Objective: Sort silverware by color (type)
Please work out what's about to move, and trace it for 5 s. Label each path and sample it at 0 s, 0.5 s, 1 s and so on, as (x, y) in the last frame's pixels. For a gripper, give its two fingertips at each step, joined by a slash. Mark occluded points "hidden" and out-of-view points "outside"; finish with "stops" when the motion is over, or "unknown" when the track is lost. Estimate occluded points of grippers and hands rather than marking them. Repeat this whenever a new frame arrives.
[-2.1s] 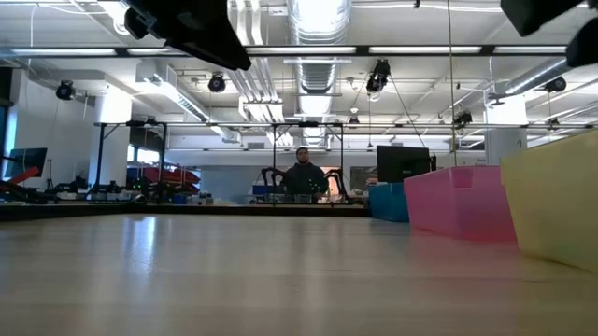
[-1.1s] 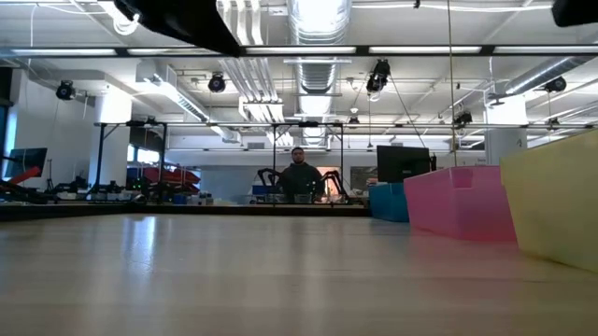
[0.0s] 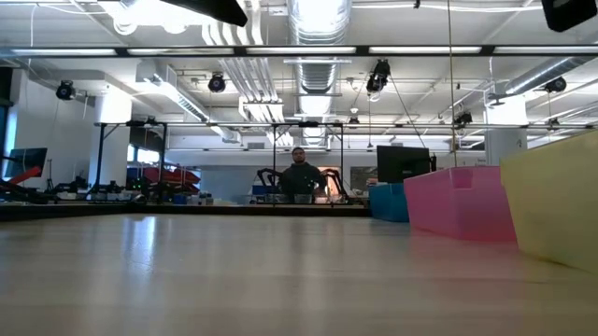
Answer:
robot's left gripper: (233, 18)/(241, 21) (233, 17)/(241, 20) (232, 17)/(240, 19) (232, 16)/(241, 18) (232, 17)/(240, 19) (234, 16)/(243, 19) (244, 54)/(251, 57) (220, 43)/(218, 36) (172, 43)/(169, 35) (166, 80)/(167, 78) (158, 80)/(158, 78)
robot's right gripper: outside outside outside (495, 42)/(483, 52) (459, 105)/(464, 111) (465, 109)/(471, 115) stops

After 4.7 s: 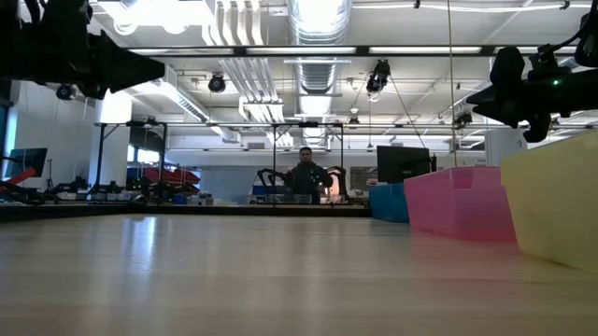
robot's left gripper: (164, 73)/(164, 69) (155, 89)/(155, 87) (154, 118)/(157, 116) (138, 135)/(146, 135) stops

